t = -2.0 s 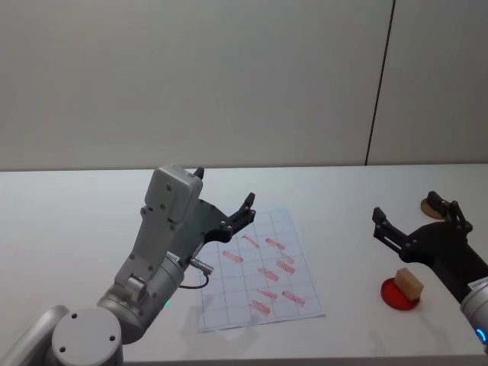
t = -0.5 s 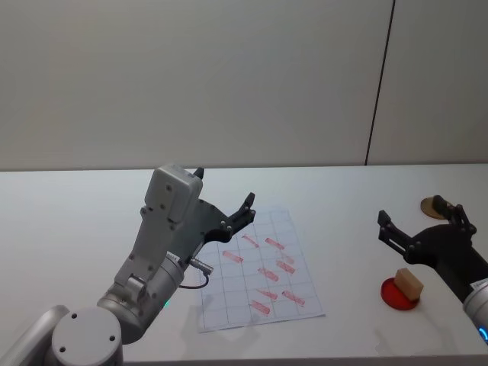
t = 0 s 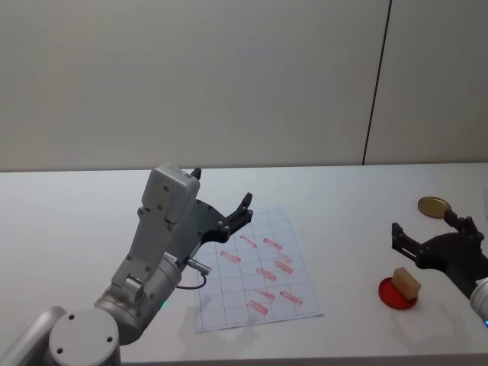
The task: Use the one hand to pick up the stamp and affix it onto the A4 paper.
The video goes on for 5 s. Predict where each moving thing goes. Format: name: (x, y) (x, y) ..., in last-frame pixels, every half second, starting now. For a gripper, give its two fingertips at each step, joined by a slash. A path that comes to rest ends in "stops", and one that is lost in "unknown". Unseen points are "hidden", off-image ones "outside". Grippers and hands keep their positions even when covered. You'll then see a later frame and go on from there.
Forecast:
wooden block stamp: (409, 284) (409, 284) (409, 284) (409, 284) (409, 284) (408, 283) (406, 275) (403, 271) (401, 275) (400, 281) (399, 286)
robot's right gripper: (389, 237)/(437, 223) (397, 247)/(442, 236) (392, 266)/(434, 257) (386, 278)/(426, 270) (385, 285)/(416, 277) (393, 286)/(405, 282) (393, 277)/(402, 274) (387, 273)/(396, 270) (389, 277)/(397, 273) (389, 283)/(398, 279) (388, 290)/(396, 286)

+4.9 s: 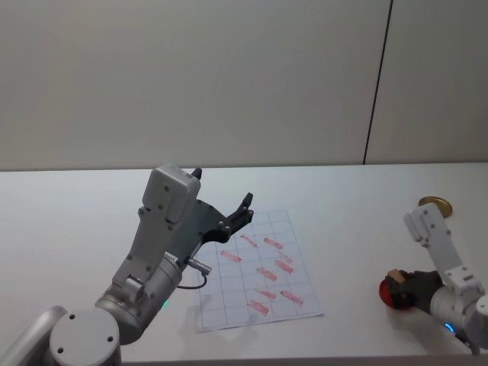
wooden block stamp: (399, 285) (398, 288) (398, 290) (396, 283) (385, 256) (364, 230) (328, 241) (305, 261) (297, 276) (297, 282) (299, 283)
round red ink pad: (398, 294) (397, 295) (398, 296) (395, 293) (388, 288) (388, 288) (388, 288) hidden (388, 288) stops
robot's right gripper: (388, 289)/(396, 285) (387, 293)/(396, 289) (387, 298)/(395, 295) (384, 293)/(393, 290) (371, 257)/(380, 253) (349, 233)/(357, 229) (314, 243)/(323, 238) (294, 266)/(302, 260) (290, 282)/(297, 276) (290, 287)/(298, 281) (291, 290)/(298, 285)

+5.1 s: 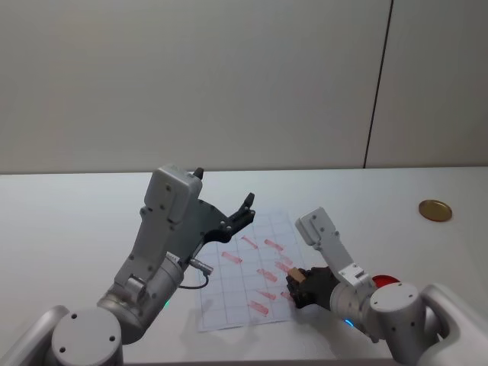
wooden block stamp: (299, 284) (299, 284) (300, 285) (300, 281) (295, 255) (303, 236) (334, 235) (371, 245) (386, 263) (391, 276) (392, 279)
robot's right gripper: (291, 291)/(298, 285) (291, 293)/(299, 288) (291, 297)/(299, 292) (290, 291)/(297, 286) (282, 262)/(290, 257) (290, 241)/(298, 236) (318, 239)/(327, 234) (357, 251)/(366, 247) (375, 269)/(384, 265) (376, 281)/(388, 277) (364, 278)/(395, 266)

